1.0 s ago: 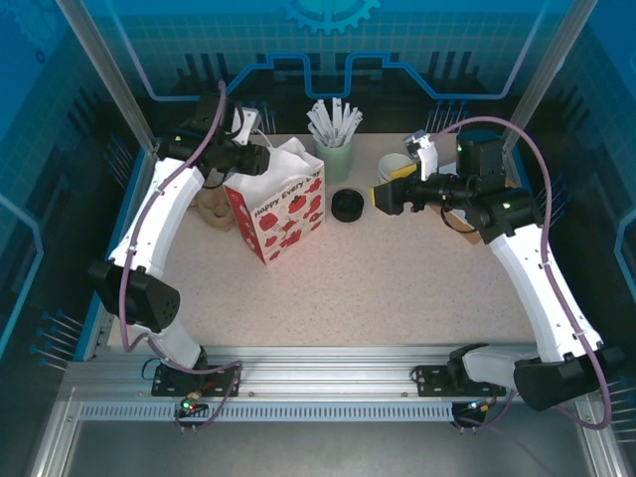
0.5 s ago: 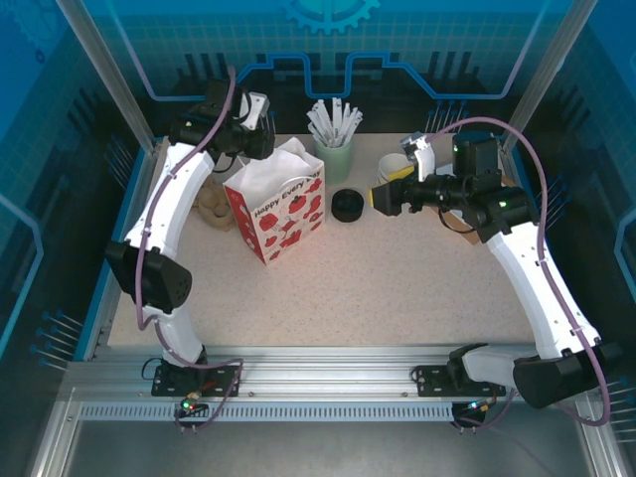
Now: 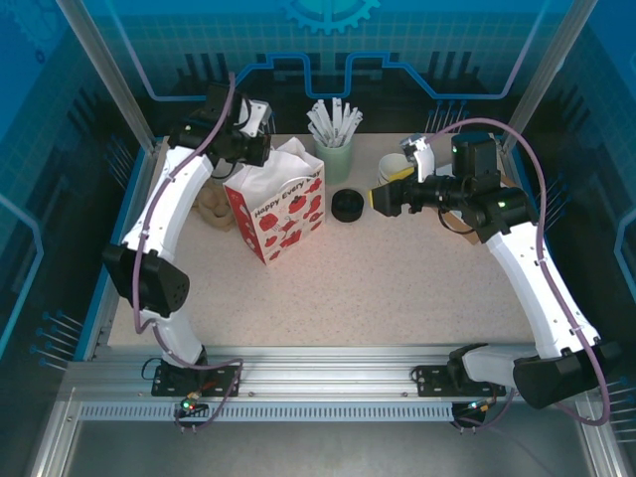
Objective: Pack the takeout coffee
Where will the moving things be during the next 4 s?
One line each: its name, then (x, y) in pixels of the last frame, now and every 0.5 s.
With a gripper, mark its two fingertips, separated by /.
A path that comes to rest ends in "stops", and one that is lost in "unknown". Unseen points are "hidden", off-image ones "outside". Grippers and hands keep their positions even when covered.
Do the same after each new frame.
robot's left gripper: (265, 151)/(265, 152) (272, 178)/(274, 178) (257, 160)/(275, 164) (193, 185)/(230, 182) (171, 233)/(205, 219) (191, 232)/(224, 224) (197, 227)/(229, 222) (202, 222)/(234, 219) (203, 223)/(236, 220)
robot's right gripper: (369, 193)/(390, 180) (368, 194)/(389, 182) (368, 194)/(389, 181) (404, 201)/(442, 193) (431, 224)/(469, 223) (431, 224)/(467, 226) (416, 223)/(449, 220) (411, 224)/(444, 220) (411, 225)/(443, 220)

